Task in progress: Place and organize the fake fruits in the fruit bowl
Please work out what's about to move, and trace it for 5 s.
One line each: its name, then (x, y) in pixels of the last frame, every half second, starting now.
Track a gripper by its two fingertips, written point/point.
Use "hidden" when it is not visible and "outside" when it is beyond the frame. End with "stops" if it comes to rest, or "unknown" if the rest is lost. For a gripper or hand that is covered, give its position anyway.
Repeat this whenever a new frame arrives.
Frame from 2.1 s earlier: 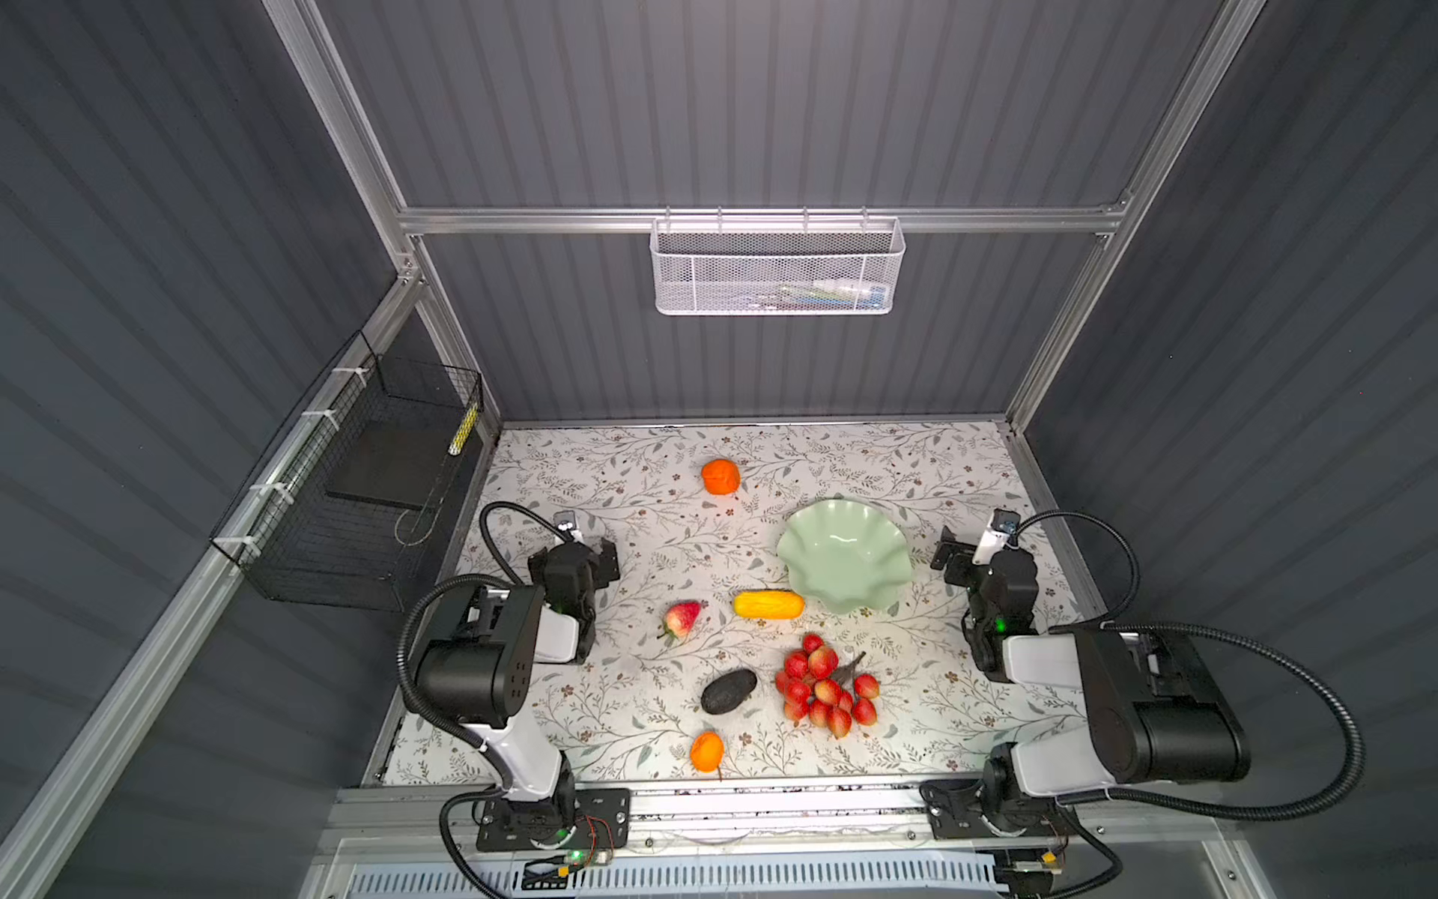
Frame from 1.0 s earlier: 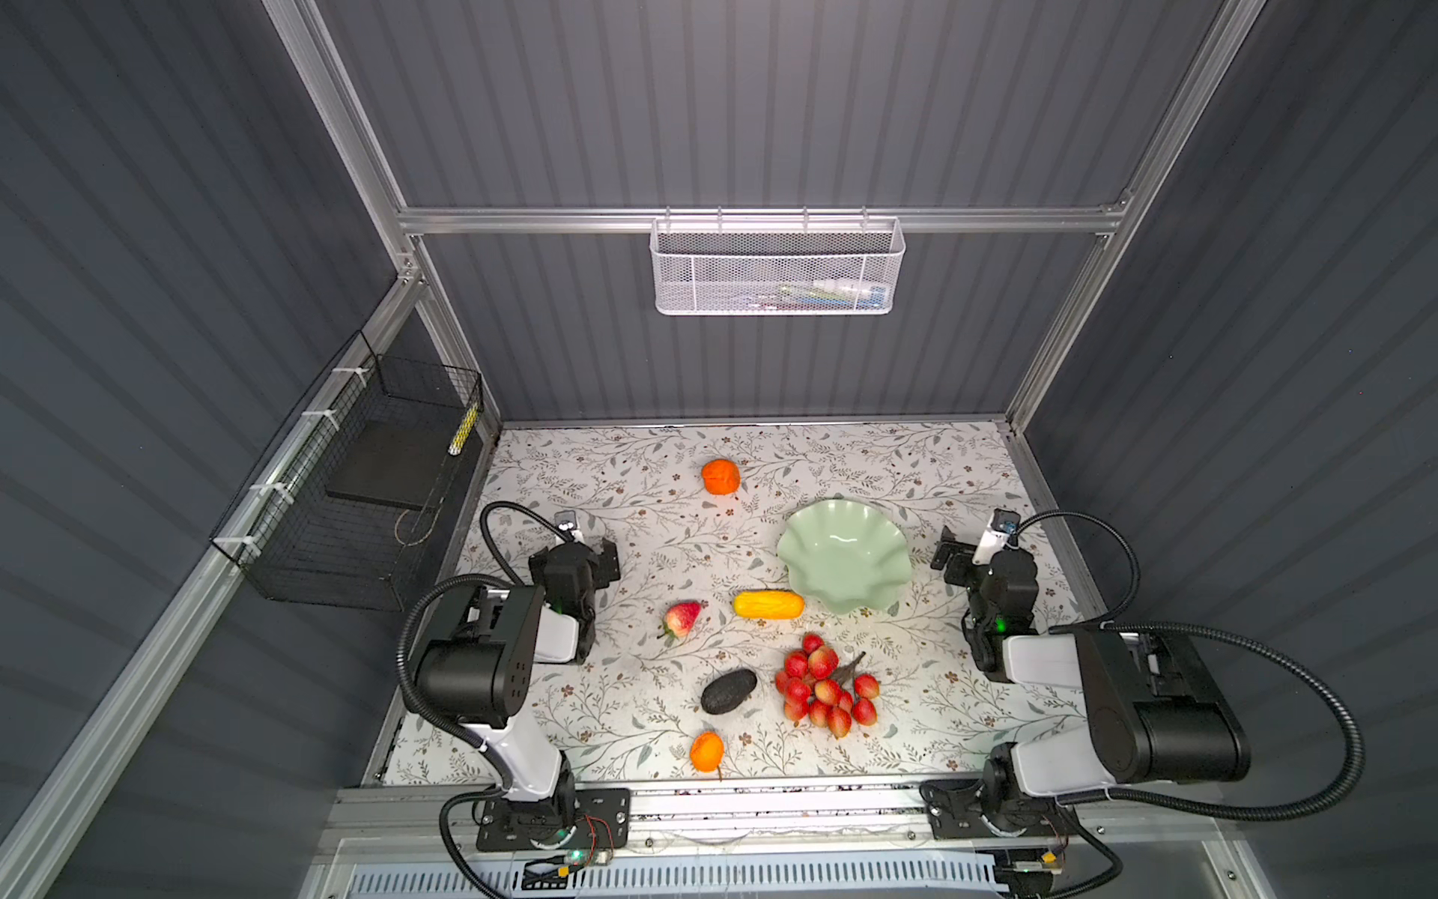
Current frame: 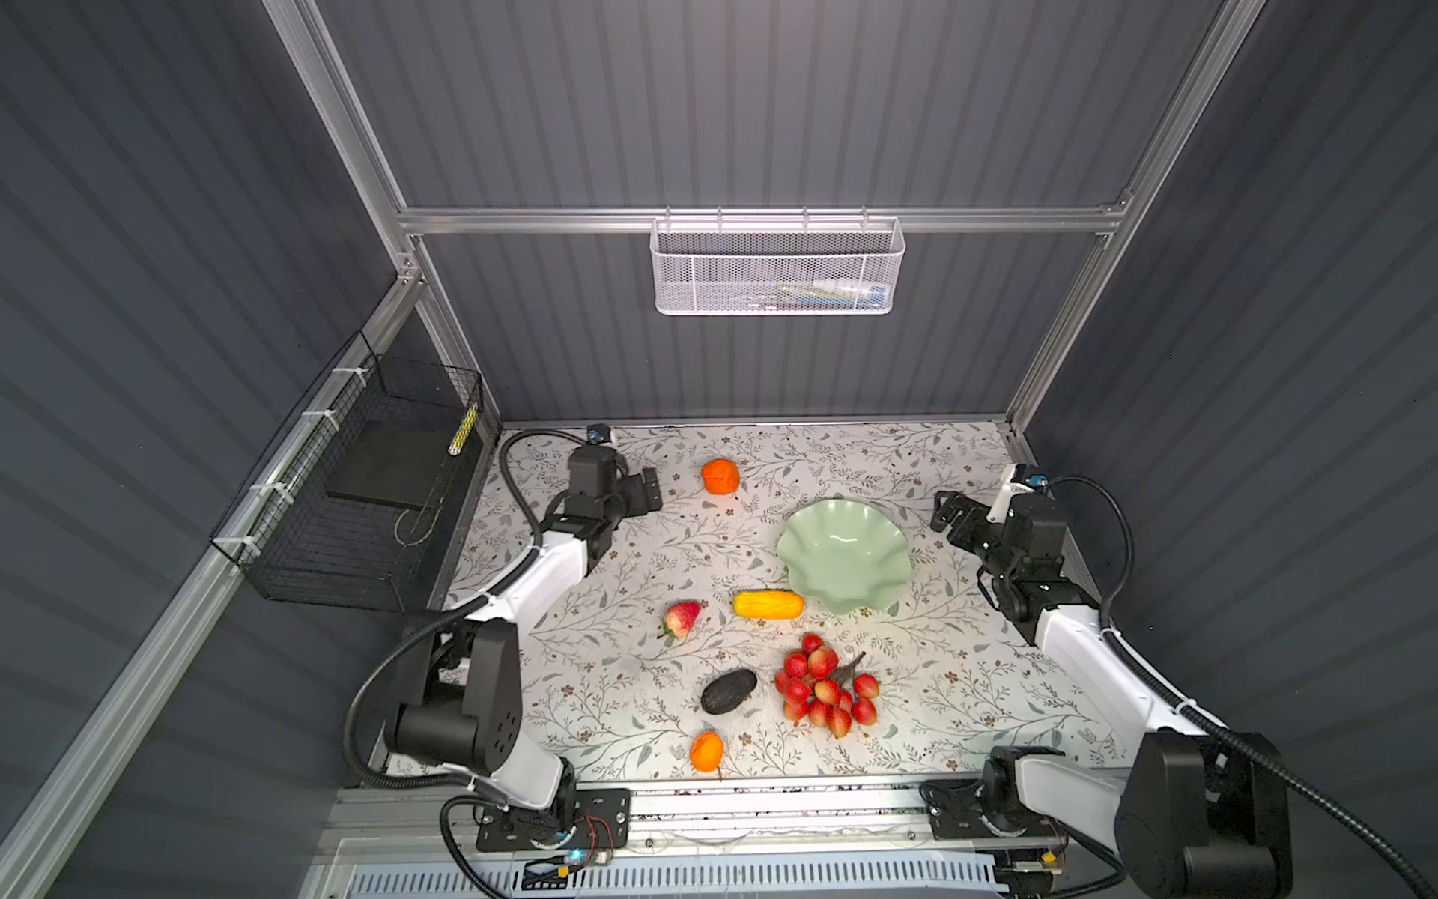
large orange: (721, 476) (721, 476) hidden (744, 479) (828, 533) (843, 571) hidden (843, 571) stops
robot's left gripper: (606, 484)/(656, 477) (676, 463)/(721, 462) (702, 476)/(737, 474) (715, 482)/(743, 481) (829, 527)/(860, 538) (833, 564)/(863, 576) (833, 546)/(877, 563) (729, 522)/(787, 541) (639, 603)/(696, 612) (650, 616)/(700, 623) (668, 610)/(693, 615)
robot's right gripper: (937, 496)/(986, 516) (930, 504)/(977, 523) (928, 504)/(975, 522) (926, 506)/(972, 525) (928, 504)/(973, 524) (936, 503)/(982, 524) (940, 501)/(987, 522) (933, 502)/(978, 525) (903, 496)/(946, 516) stops

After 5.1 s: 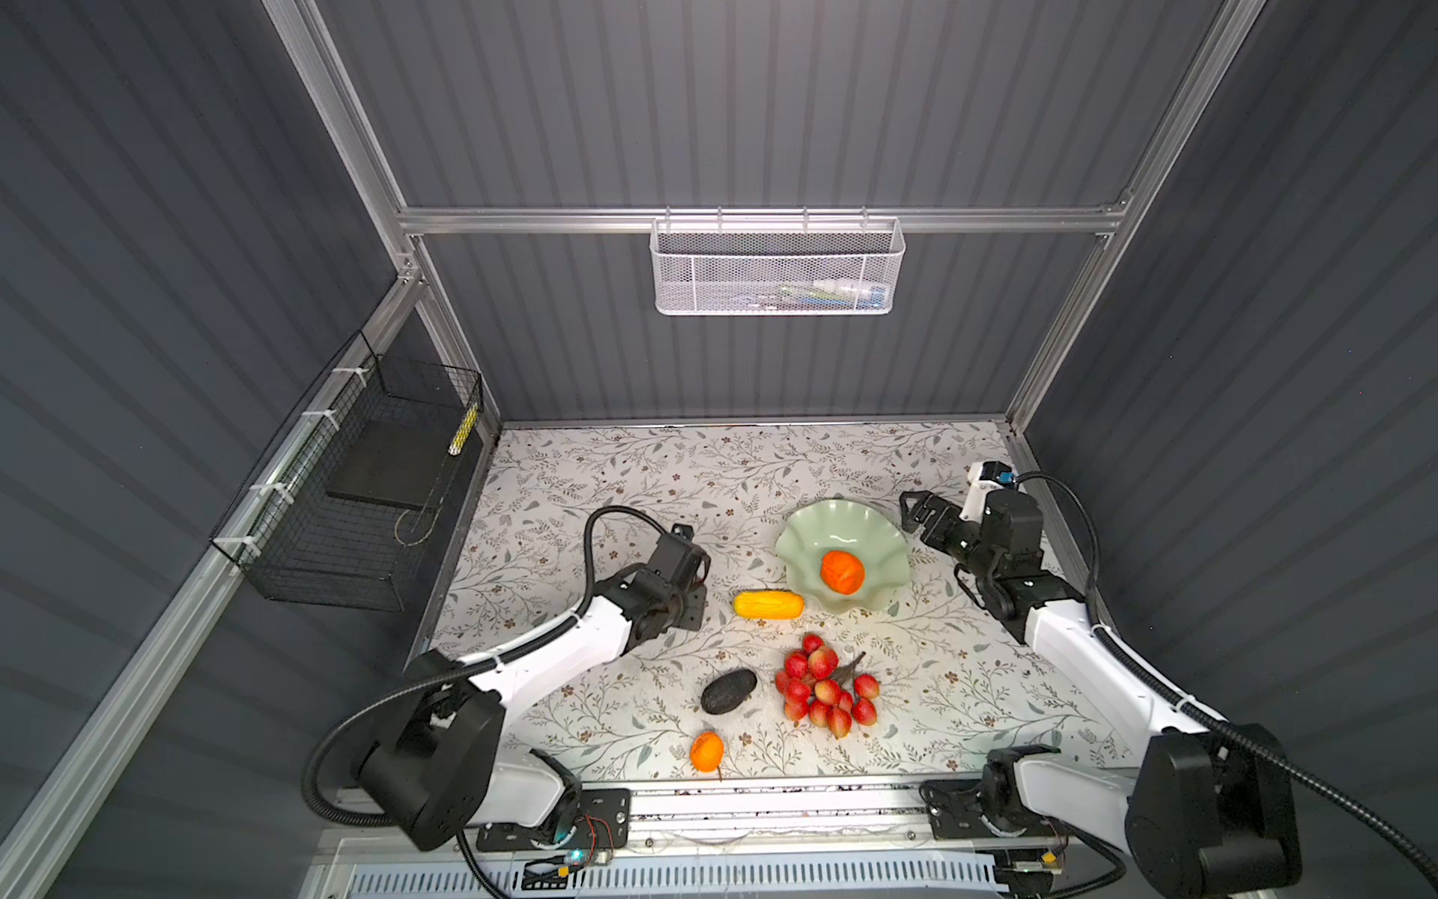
red-yellow peach with leaf: hidden (791, 519) (822, 528) hidden (820, 551) (820, 551) (820, 551) (820, 551) hidden hidden (815, 555)
dark avocado: (728, 690) (728, 690) (728, 690) (728, 690) (728, 690) (728, 690) (728, 691) (724, 681) (774, 595) hidden hidden
robot's left gripper: (674, 595)/(699, 600) (776, 520)/(799, 530) (807, 528)/(831, 539) (803, 520)/(839, 535) (661, 465)/(719, 463) (578, 521)/(627, 497) (566, 531)/(613, 503) stops
robot's right gripper: (902, 496)/(945, 516) (904, 491)/(946, 511) (917, 492)/(964, 510) (913, 498)/(961, 514) (798, 561)/(840, 534) (746, 704)/(758, 643) (731, 719)/(735, 664) (724, 702)/(726, 671) (743, 601)/(755, 578) (832, 542)/(852, 531) (835, 542)/(857, 530)

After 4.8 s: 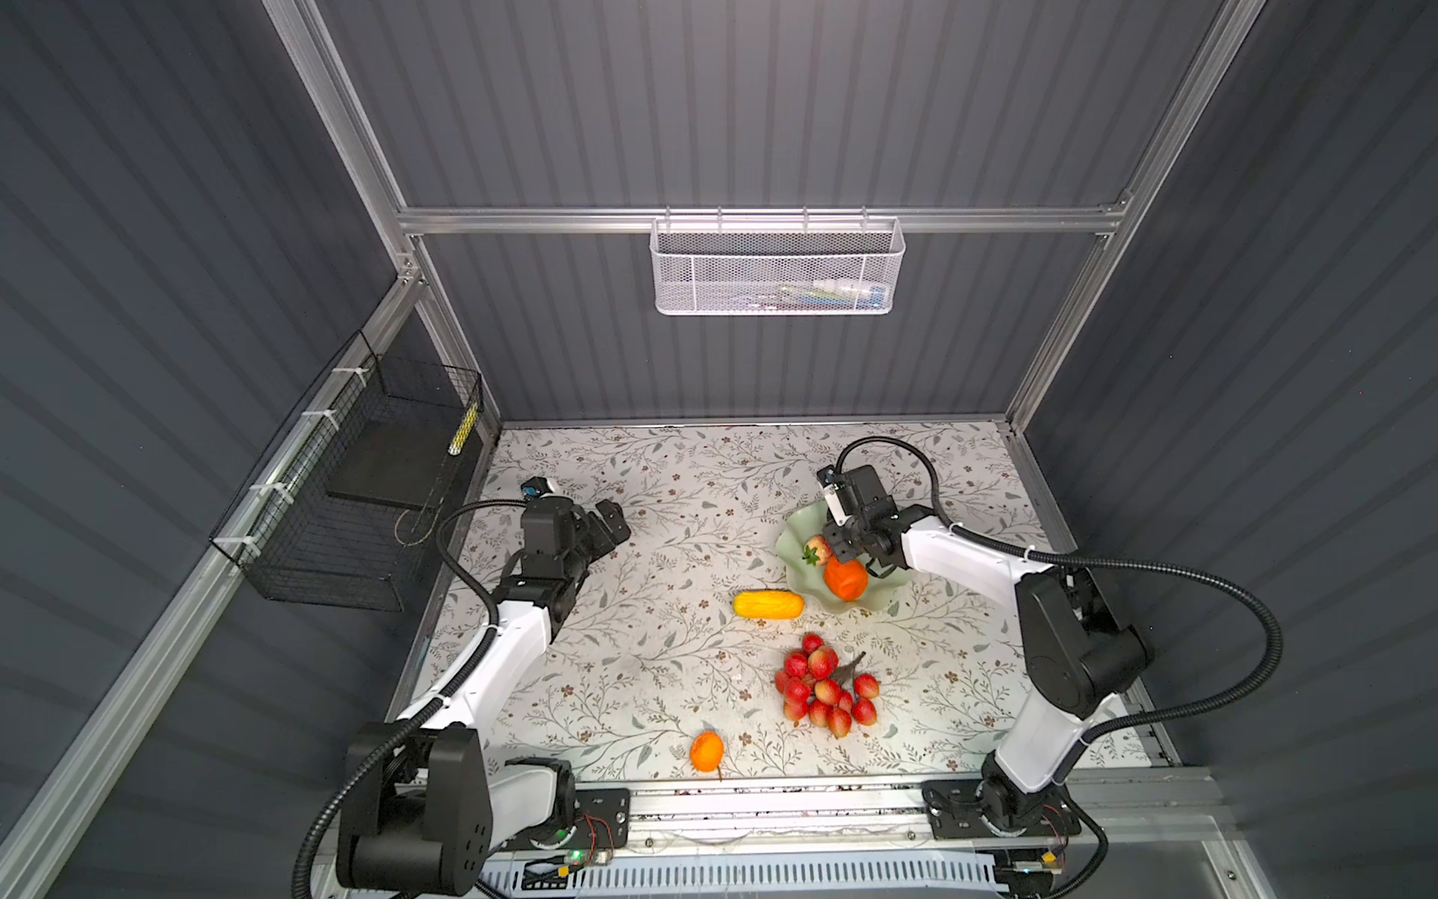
small orange: (705, 751) (705, 751) (705, 751) (705, 751) hidden (708, 760) hidden hidden hidden hidden (809, 533)
robot's left gripper: (572, 536)/(617, 508) (583, 538)/(626, 513) (643, 580)/(682, 568) (662, 686)/(707, 686) (691, 736)/(738, 753) (700, 740)/(734, 750) (707, 736)/(731, 744) (759, 561)/(782, 569) (813, 499)/(832, 507) (813, 509)/(844, 520) (734, 454)/(783, 458)
robot's right gripper: (834, 534)/(854, 524) (826, 537)/(862, 517) (817, 487)/(870, 476) (820, 491)/(872, 487) (826, 493)/(878, 490) (831, 497)/(884, 495) (837, 497)/(889, 497) (868, 485)/(921, 489) (891, 490)/(945, 496) (893, 492)/(948, 498) (870, 503)/(924, 501)

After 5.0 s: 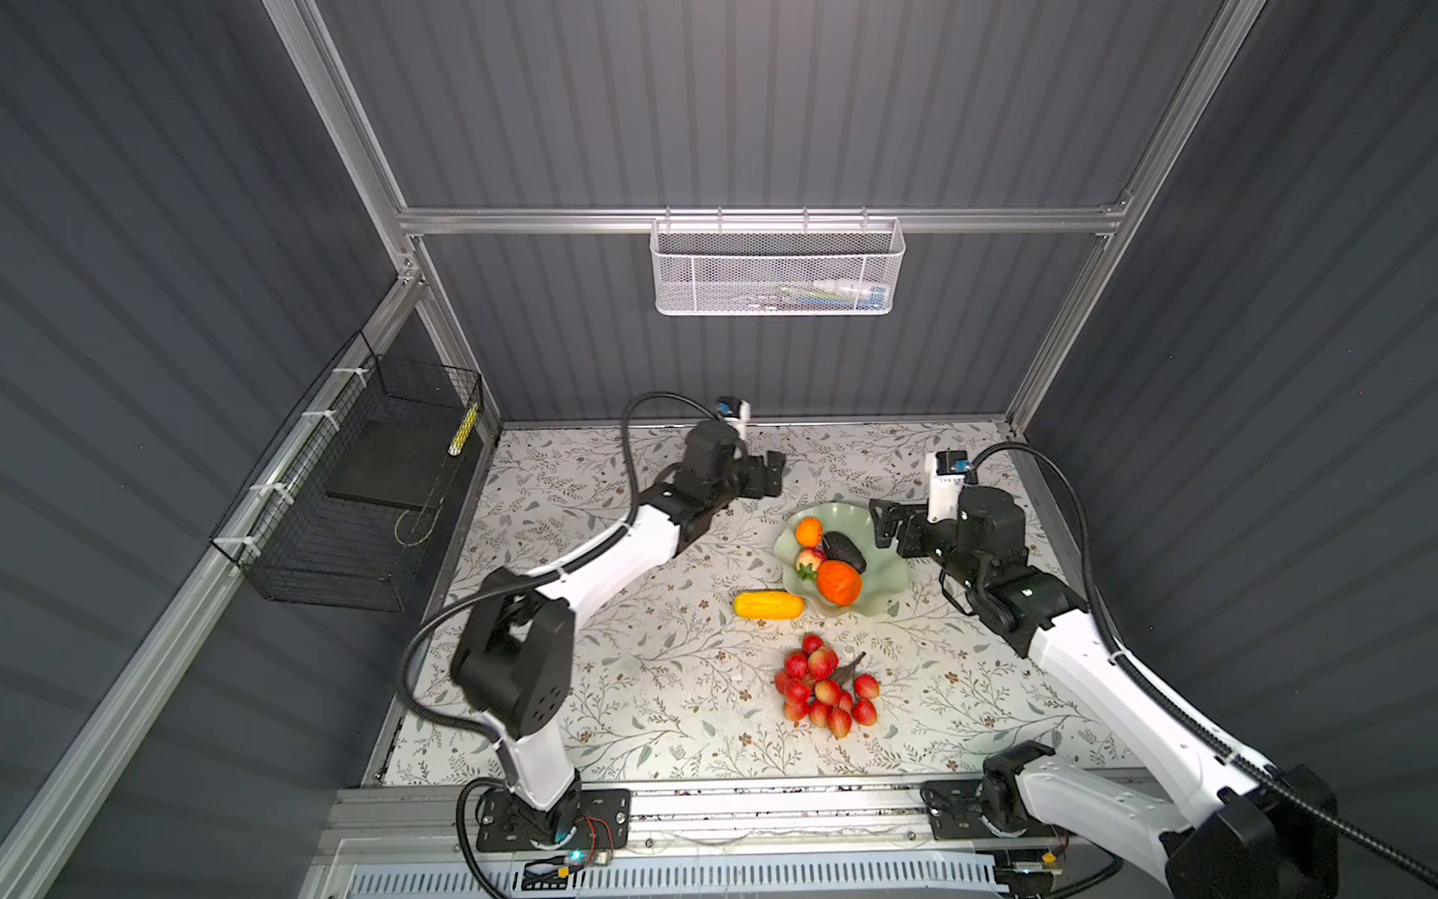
oblong yellow fruit: (768, 605) (768, 605) (768, 605) (768, 605) (762, 614) (786, 533) (850, 542) (871, 549) stops
robot's left gripper: (734, 454)/(783, 458) (580, 539)/(631, 513) (538, 551)/(591, 517) (532, 561)/(586, 527) (531, 562)/(585, 528) (545, 552)/(600, 523) (612, 524)/(665, 516) stops
robot's right gripper: (870, 503)/(924, 501) (758, 568)/(794, 535) (744, 612)/(766, 576) (737, 620)/(752, 587) (725, 613)/(734, 594) (758, 506)/(774, 495) (852, 509)/(871, 509) (845, 514)/(877, 517) (815, 569)/(849, 564) (800, 661)/(835, 656) (802, 661)/(825, 658)

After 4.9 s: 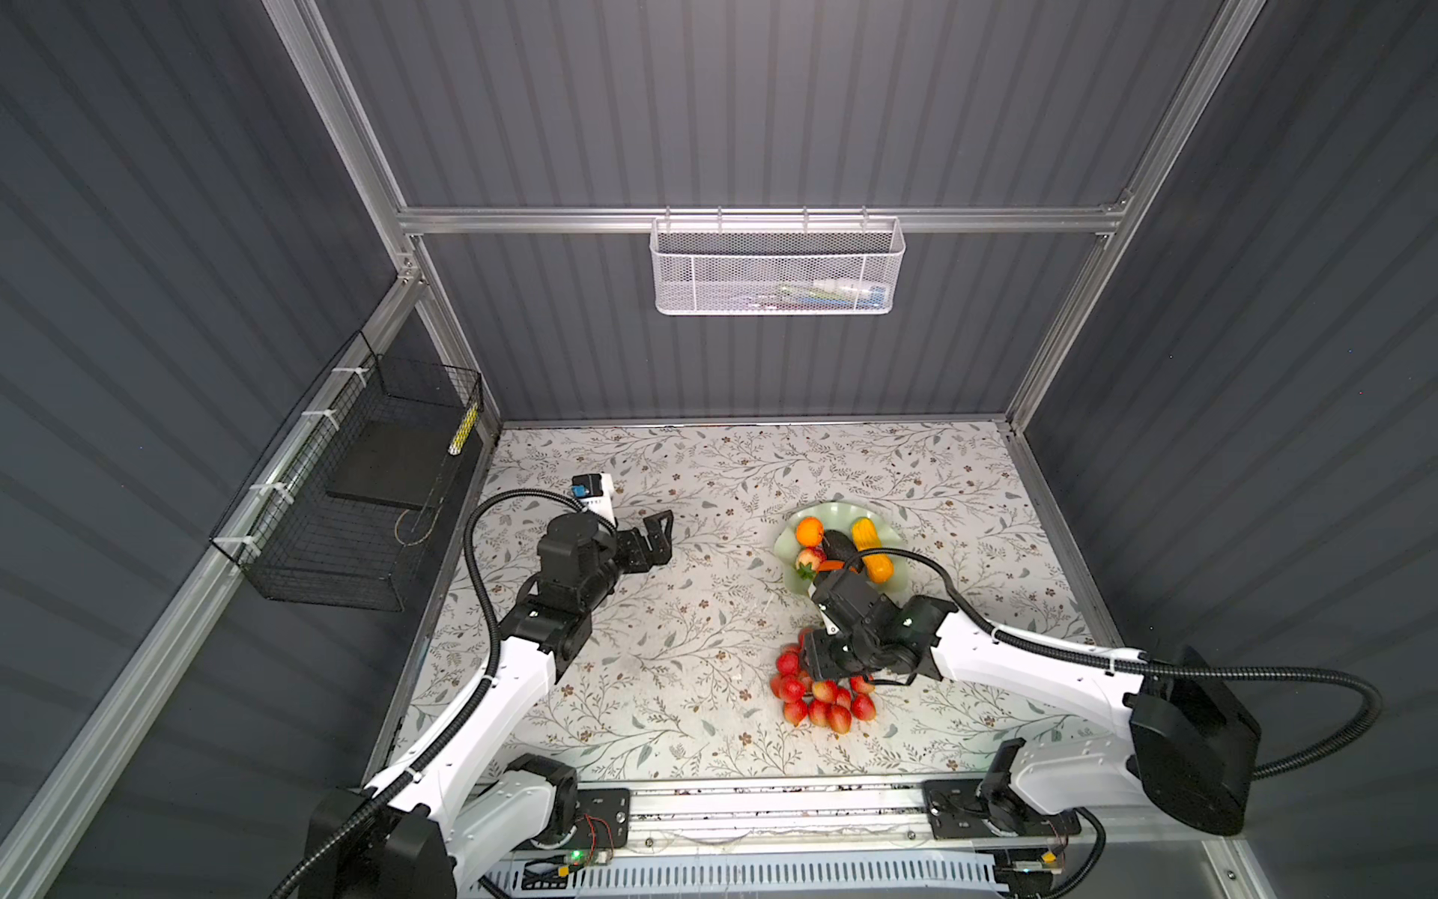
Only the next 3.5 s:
bunch of red lychees: (825, 683) (813, 672) (795, 611) (816, 565) (830, 543) stops
robot's left gripper: (618, 520)/(670, 514) (617, 520)/(669, 514) (616, 520)/(668, 514) (614, 519)/(667, 514) (614, 519)/(667, 514) (605, 517)/(660, 513) (540, 556)/(598, 549) (549, 556)/(602, 549)
robot's right gripper: (801, 662)/(826, 658) (802, 637)/(822, 635) (791, 568)/(810, 563) (806, 515)/(826, 512) (825, 518)/(844, 518) (834, 495)/(887, 495) (943, 541)/(1004, 553) (939, 541)/(995, 549)

